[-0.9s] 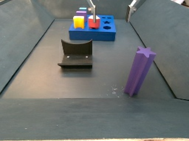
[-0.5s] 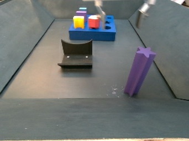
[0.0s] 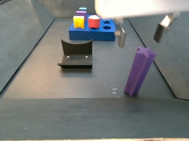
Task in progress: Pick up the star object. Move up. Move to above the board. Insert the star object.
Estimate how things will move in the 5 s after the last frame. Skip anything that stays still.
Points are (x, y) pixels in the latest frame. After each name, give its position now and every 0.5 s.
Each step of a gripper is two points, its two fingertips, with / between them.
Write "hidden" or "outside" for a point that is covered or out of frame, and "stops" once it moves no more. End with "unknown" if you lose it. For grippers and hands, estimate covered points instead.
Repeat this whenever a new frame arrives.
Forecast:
purple star peg: (139, 72) (139, 72) (139, 72) (134, 72) (131, 70) (133, 72) (135, 66) (141, 52) (149, 33) (146, 20) (134, 12)
gripper: (123, 46)/(154, 41) (122, 53)/(153, 48) (120, 62)/(151, 57) (120, 66)/(150, 61) (127, 62)/(141, 60) (130, 66)/(144, 63) (131, 59)/(145, 57) (136, 44)/(152, 42) (149, 19)/(166, 18) outside outside

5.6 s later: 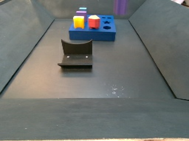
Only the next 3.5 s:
purple star peg: (121, 4) hidden hidden (108, 1) (107, 4) (109, 8) (109, 9) (108, 9)

